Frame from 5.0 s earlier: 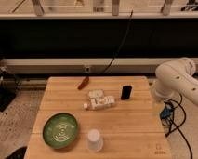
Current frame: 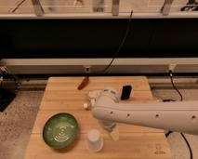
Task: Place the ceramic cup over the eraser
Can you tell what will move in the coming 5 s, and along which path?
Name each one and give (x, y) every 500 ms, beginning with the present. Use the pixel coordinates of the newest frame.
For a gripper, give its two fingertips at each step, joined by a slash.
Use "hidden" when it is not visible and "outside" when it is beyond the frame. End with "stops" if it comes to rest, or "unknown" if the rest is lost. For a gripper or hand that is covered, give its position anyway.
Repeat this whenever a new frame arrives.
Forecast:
white cup: (95, 141) (95, 141) (95, 141) (95, 141) (95, 141) (95, 141) (97, 139) (98, 138) (99, 137) (100, 136) (102, 135)
robot's right gripper: (115, 141)/(100, 122) (112, 143)/(95, 125) (110, 144)/(93, 127) (109, 145)/(91, 128) (105, 147)/(86, 130) (102, 146)/(86, 134) (96, 141)/(93, 138) (96, 138)/(95, 137) (98, 135)/(97, 134) (101, 134)/(98, 132) (105, 132)/(101, 129)

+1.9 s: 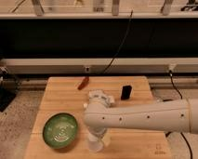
white cup: (95, 141) (95, 141) (96, 140) (98, 139) (99, 138) (100, 136) (102, 135) (105, 134) (108, 133) (109, 134) (113, 130)
robot's right gripper: (106, 146)/(87, 130) (103, 147)/(85, 133) (97, 142)/(91, 138) (96, 139)/(94, 138) (97, 136)/(96, 135) (99, 134)/(98, 133) (103, 132)/(100, 130) (109, 130)/(105, 127) (112, 131)/(106, 126) (113, 131)/(109, 128) (113, 128)/(112, 127)

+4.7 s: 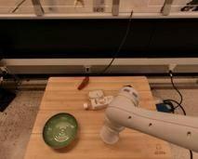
white cup: (110, 134) (116, 127) (121, 120) (126, 112) (128, 102) (130, 91) (131, 84) (130, 82) (129, 84) (129, 87) (128, 92)
robot's right gripper: (114, 131)/(110, 127) (116, 125)/(115, 124) (125, 115)/(124, 114) (130, 104)/(129, 103) (131, 94)/(130, 93) (134, 83)/(133, 82) (134, 80)/(133, 79) (132, 79)/(131, 78) (131, 80)/(130, 79) (131, 85)/(130, 84) (129, 91)/(127, 89)

